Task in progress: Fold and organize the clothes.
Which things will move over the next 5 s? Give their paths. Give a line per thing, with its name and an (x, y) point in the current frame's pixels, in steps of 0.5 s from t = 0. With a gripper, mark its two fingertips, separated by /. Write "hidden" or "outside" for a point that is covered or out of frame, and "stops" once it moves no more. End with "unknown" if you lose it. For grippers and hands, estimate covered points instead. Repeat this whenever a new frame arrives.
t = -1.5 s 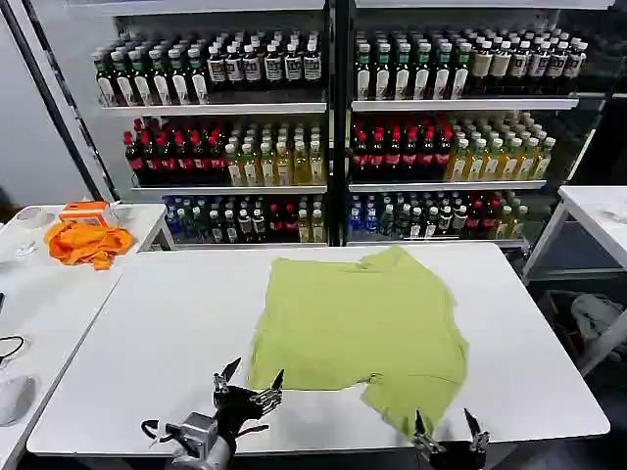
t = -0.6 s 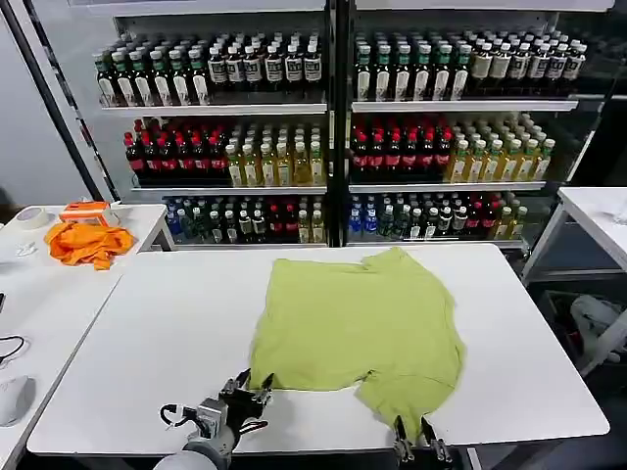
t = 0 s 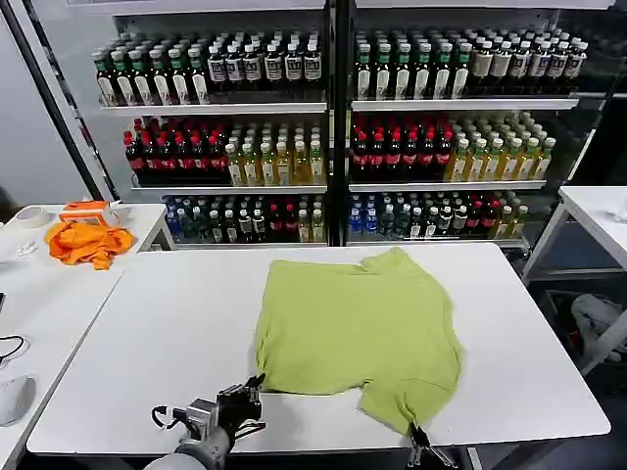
lime green T-shirt: (360, 333) (359, 326) (358, 319) (357, 317) (356, 316) (357, 317) (358, 317) (359, 326) (359, 341) (359, 355) (359, 356)
robot's left gripper: (264, 378)/(265, 378) (262, 368)/(263, 368) (268, 354)/(268, 354) (273, 337)/(274, 337) (261, 329)/(292, 337) (257, 335)/(288, 343) (274, 345)/(275, 345) (273, 350)/(274, 350) (270, 360)/(271, 360) (247, 382)/(282, 391) (227, 367)/(264, 378)
robot's right gripper: (422, 421)/(422, 421) (457, 382)/(457, 382) (459, 343)/(459, 343) (447, 321)/(447, 321) (422, 321)/(456, 315) (444, 337)/(479, 334) (460, 354)/(460, 354) (454, 357)/(454, 357) (458, 371)/(458, 371) (449, 386)/(487, 382) (453, 340)/(491, 337)

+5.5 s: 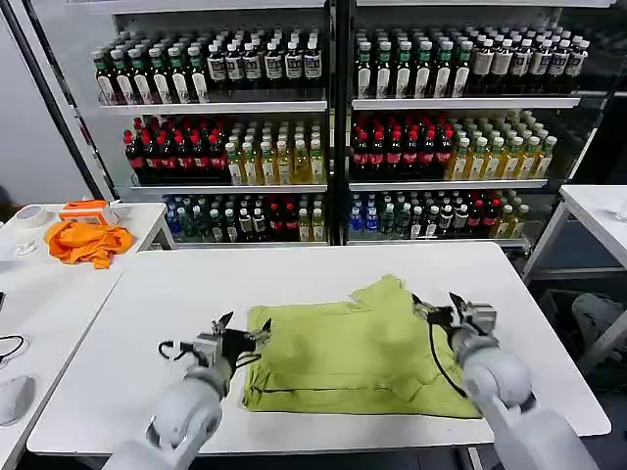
lime green T-shirt: (359, 356) (359, 356) (359, 356) (359, 356) (359, 354) (359, 355) (359, 369) (360, 373) (361, 373) (361, 373) (337, 370)
robot's left gripper: (236, 318)/(269, 325) (246, 304)/(271, 308) (258, 310)/(260, 310) (263, 312)/(264, 312) (261, 298)/(263, 298) (261, 306)/(263, 306) (265, 331)/(266, 331) (251, 338)/(282, 343) (248, 350)/(281, 353) (269, 359)/(270, 359) (271, 363)/(272, 363)
robot's right gripper: (414, 289)/(445, 287) (391, 278)/(409, 277) (393, 284)/(393, 284) (394, 279)/(394, 279) (403, 272)/(403, 272) (421, 284)/(421, 284) (441, 328)/(441, 328) (429, 351)/(464, 353) (436, 362)/(473, 364) (439, 365)/(476, 367) (443, 362)/(480, 364)

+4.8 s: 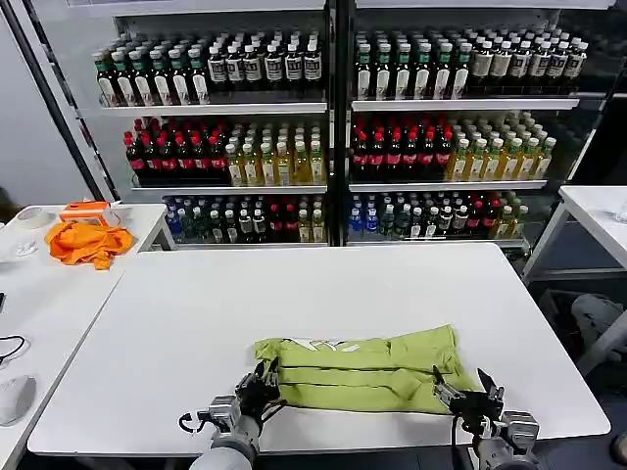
lime green T-shirt: (362, 373) (299, 366) (254, 361) (279, 362) (288, 364) (289, 364) (290, 364) (293, 364) (296, 363) (286, 361) (186, 329)
robot's left gripper: (273, 363)/(274, 363) (240, 352)/(241, 352) (155, 327)/(156, 327) (239, 328)/(240, 327) (293, 344)/(321, 338) (305, 336)/(335, 333) (244, 345)/(275, 341) (239, 356)/(266, 351) (259, 355)/(260, 355) (260, 353)/(260, 353) (193, 319)/(193, 319)

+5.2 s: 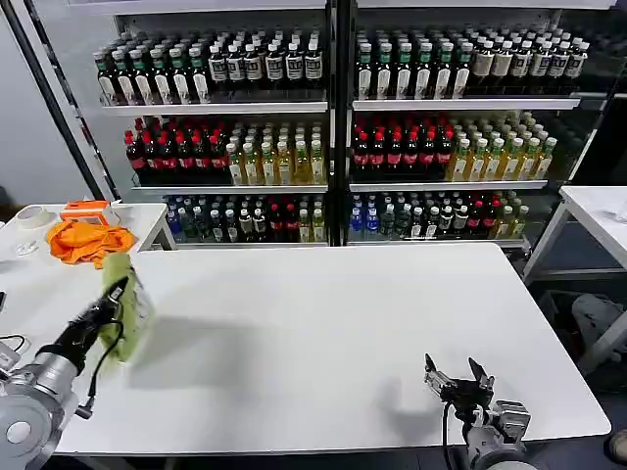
lime green T-shirt: (124, 309) (151, 332) (191, 328) (174, 328) (153, 329) (185, 334) (241, 334) (297, 335) (319, 335) stops
robot's left gripper: (137, 291)/(137, 291) (164, 315)/(165, 315) (203, 312)/(203, 313) (97, 293)/(97, 294) (139, 315)/(140, 315) (213, 333)/(213, 333) (274, 333)/(275, 333) (323, 316)/(353, 321) (337, 301)/(368, 302) (258, 295)/(289, 291) (231, 305)/(262, 300)
robot's right gripper: (434, 352)/(470, 354) (438, 354)/(475, 357) (441, 355)/(478, 358) (438, 357)/(475, 361) (446, 357)/(483, 360) (452, 356)/(490, 360) (454, 352)/(492, 356) (450, 349)/(487, 352) (439, 340)/(475, 343) (386, 327)/(417, 331) (373, 327)/(373, 327)

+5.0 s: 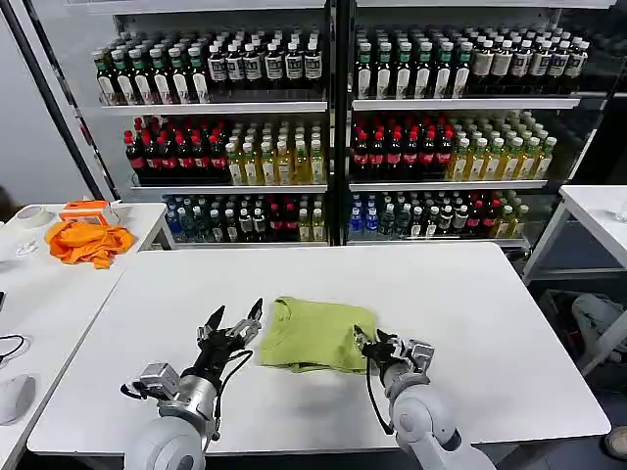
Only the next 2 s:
lime green T-shirt: (319, 335) (335, 333) (349, 332) (357, 330) (361, 330)
robot's left gripper: (231, 305)/(262, 300) (224, 312)/(256, 306) (224, 312)/(256, 306) (228, 312)/(261, 309) (228, 311)/(265, 318)
robot's right gripper: (373, 327)/(373, 327) (368, 323)/(368, 323) (396, 315)/(396, 315) (402, 301)/(433, 300) (441, 305)/(479, 303)

